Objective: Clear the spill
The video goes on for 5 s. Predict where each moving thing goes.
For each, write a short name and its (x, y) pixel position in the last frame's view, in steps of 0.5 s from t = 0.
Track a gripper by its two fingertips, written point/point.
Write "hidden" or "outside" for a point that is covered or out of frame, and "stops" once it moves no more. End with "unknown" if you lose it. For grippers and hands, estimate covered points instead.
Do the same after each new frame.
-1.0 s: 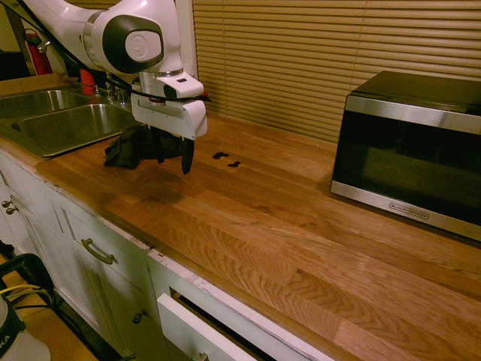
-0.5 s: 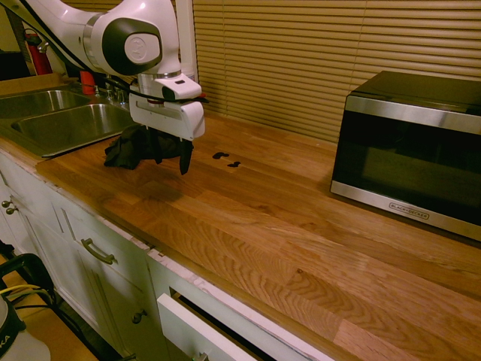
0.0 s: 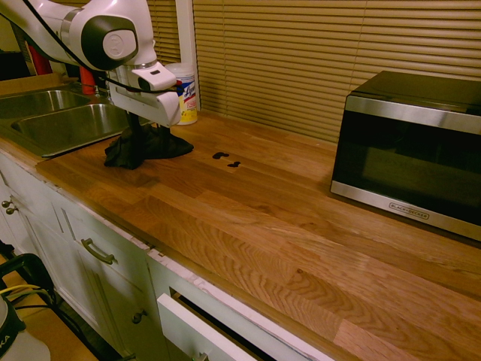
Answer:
black cloth: (146, 146) (146, 146) (146, 146) (146, 146) (146, 146) (146, 146) (146, 147) (148, 147) (168, 147) (193, 150) (215, 154)
robot gripper: (138, 144)/(163, 154) (126, 133)/(148, 142) (120, 125)/(141, 135) (121, 129)/(141, 139) (127, 142)/(147, 150) (129, 145)/(146, 152) (133, 145)/(145, 150) (139, 146)/(146, 149) (161, 146)/(167, 149) (187, 150)/(193, 153) (208, 153)/(214, 156)

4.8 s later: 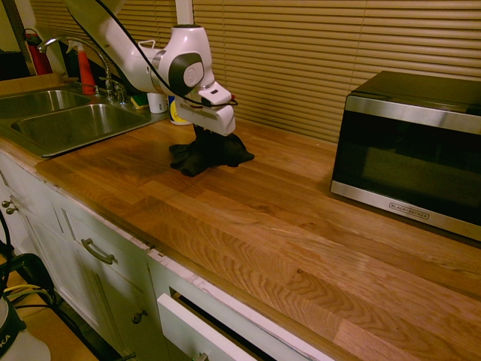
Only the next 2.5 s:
black cloth: (209, 153) (225, 155) (241, 157) (214, 149) (167, 143) (153, 142)
robot gripper: (203, 152)/(209, 155) (216, 154)/(222, 157) (229, 156)/(235, 159) (200, 148)/(207, 151) (152, 142)/(158, 145) (138, 140)/(144, 143)

